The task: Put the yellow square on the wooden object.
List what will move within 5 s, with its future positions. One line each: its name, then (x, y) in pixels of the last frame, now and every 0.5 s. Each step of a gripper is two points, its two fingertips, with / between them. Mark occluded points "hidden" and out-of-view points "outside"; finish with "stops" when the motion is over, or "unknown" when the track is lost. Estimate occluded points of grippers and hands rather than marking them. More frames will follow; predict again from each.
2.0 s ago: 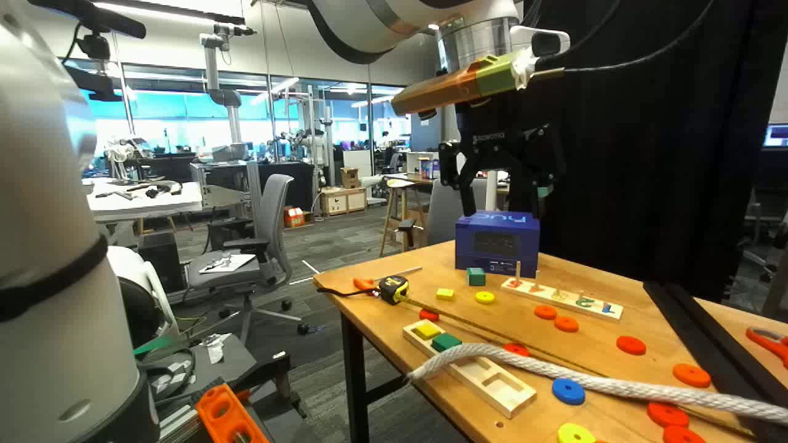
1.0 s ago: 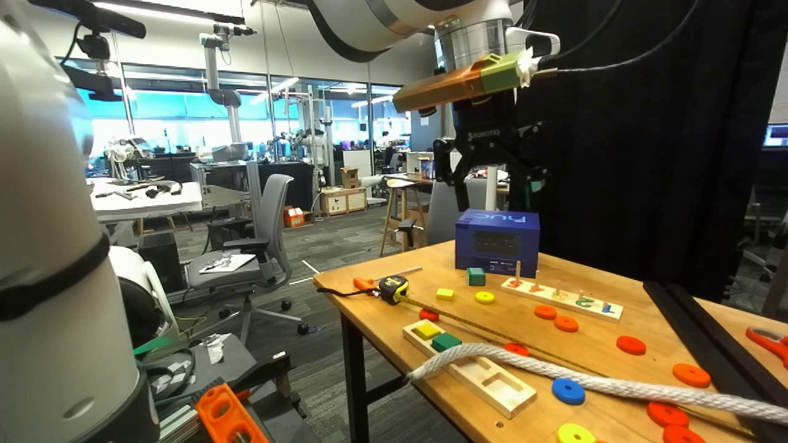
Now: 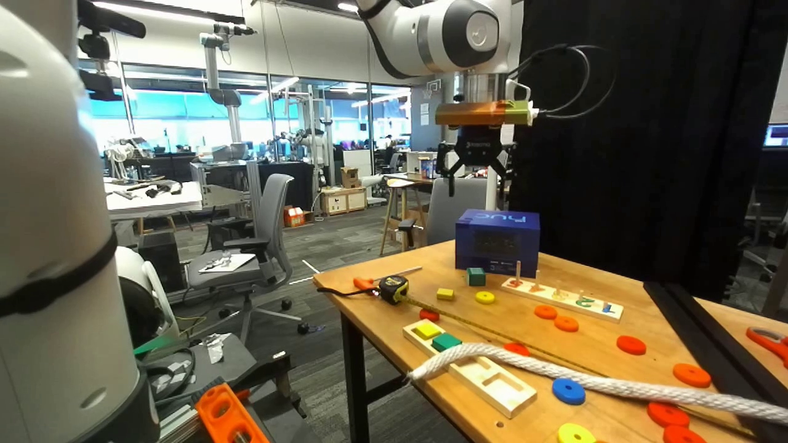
gripper: (500, 198)/(455, 196) (497, 240)/(454, 234) (486, 266)/(446, 257) (471, 282)/(432, 270) (464, 301)/(424, 288) (461, 301)/(421, 288) (459, 300)/(419, 288) (454, 298)/(430, 291) stops

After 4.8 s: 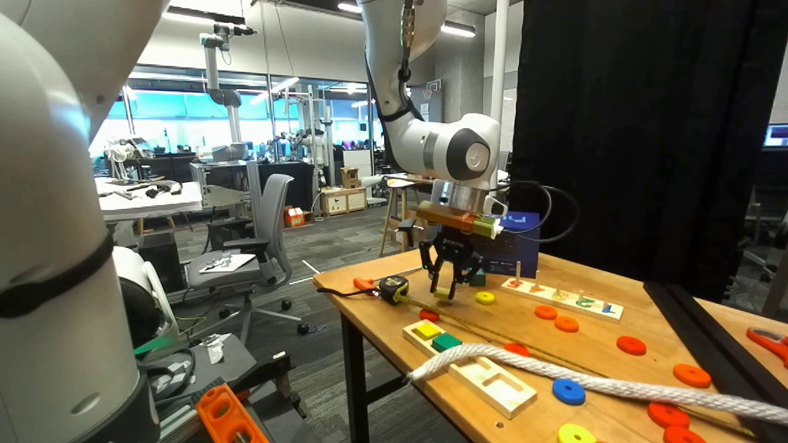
yellow square block: (442, 292) (447, 296) (458, 299) (466, 311) (468, 320) (471, 327) (478, 348) (480, 357) (484, 370) (498, 374) (507, 375)
gripper: (451, 297)/(435, 292) (452, 302)/(436, 296) (467, 300)/(451, 293) (475, 320)/(460, 310) (477, 326)/(463, 313) (476, 337)/(462, 322) (485, 359)/(470, 342) (487, 368)/(470, 351) (490, 384)/(472, 365) (506, 388)/(486, 368) (516, 389)/(496, 370)

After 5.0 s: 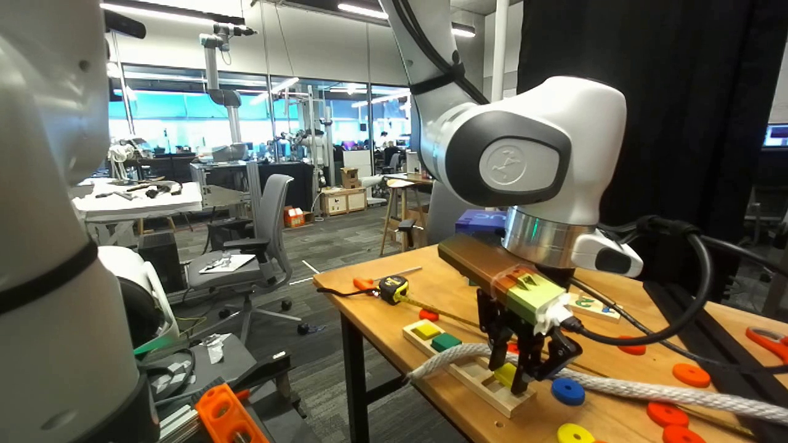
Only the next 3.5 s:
gripper: (516, 389)/(496, 370) (512, 392)/(492, 373) (510, 395)/(487, 372) (524, 399)/(475, 350) (517, 350)/(464, 310) (459, 265)/(409, 242) (421, 244)/(373, 225) (396, 228)/(359, 210)

